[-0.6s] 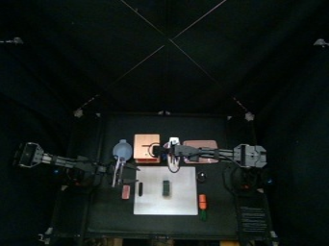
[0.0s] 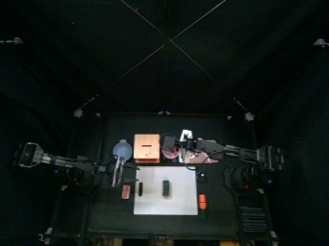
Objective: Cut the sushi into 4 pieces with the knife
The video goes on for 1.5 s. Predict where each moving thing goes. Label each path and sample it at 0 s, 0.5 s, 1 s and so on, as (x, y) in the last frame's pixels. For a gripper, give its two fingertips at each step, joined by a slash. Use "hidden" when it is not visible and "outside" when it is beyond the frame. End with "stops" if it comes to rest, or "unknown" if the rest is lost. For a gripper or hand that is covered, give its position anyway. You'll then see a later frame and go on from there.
red plastic knife: (163, 150) (170, 157) (171, 169) (169, 173)
left gripper: (140, 170)/(139, 180) (140, 169)/(138, 179) (143, 168)/(141, 178) (156, 172)/(155, 182)
right gripper: (171, 151)/(171, 149) (178, 158)/(178, 156) (180, 170)/(180, 168) (177, 173)/(177, 171)

